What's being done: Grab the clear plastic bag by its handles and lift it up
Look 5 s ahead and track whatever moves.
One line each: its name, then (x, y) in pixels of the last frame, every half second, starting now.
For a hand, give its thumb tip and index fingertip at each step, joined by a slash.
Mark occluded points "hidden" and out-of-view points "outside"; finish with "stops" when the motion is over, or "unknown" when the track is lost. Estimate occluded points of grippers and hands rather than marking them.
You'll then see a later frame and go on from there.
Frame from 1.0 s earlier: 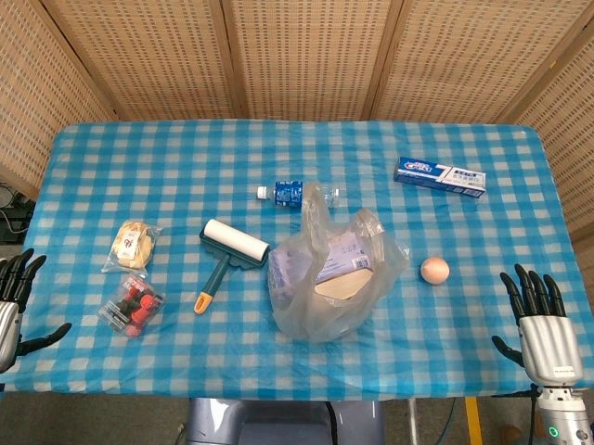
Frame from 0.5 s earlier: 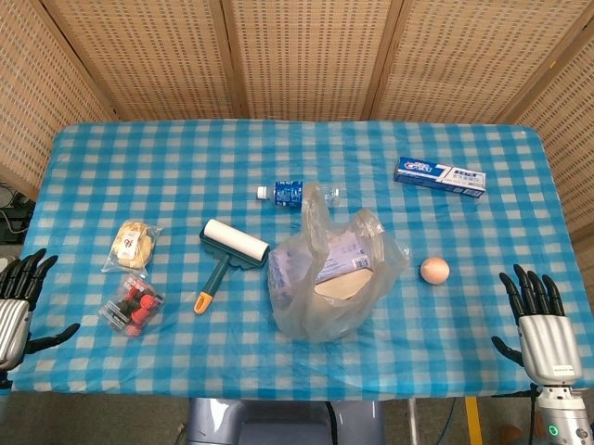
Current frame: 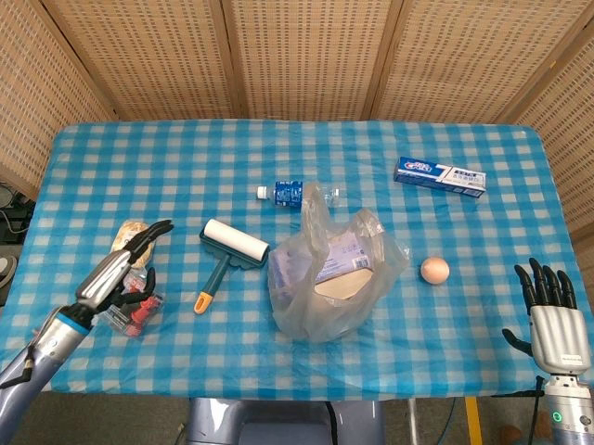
clear plastic bag with groceries: (333, 273) (333, 273) (333, 273) (335, 273) (339, 273) (343, 270) (342, 267) (339, 263) (329, 262) (322, 257) (311, 238)
left robot hand: (152, 269)/(171, 222) (231, 259)/(269, 213) (294, 289)/(323, 219) (321, 303)/(348, 217) (355, 304)/(377, 221) (382, 290)/(404, 211) (394, 256)/(411, 195) (391, 218)/(407, 188) (378, 205)/(372, 187) (366, 195)/(350, 183) (344, 160)/(334, 154)
right robot hand: (503, 330)/(516, 266) (512, 328)/(529, 264) (514, 326)/(531, 263) (513, 326)/(530, 263) (512, 327)/(527, 264) (510, 327)/(525, 264) (510, 327)/(523, 264) stops

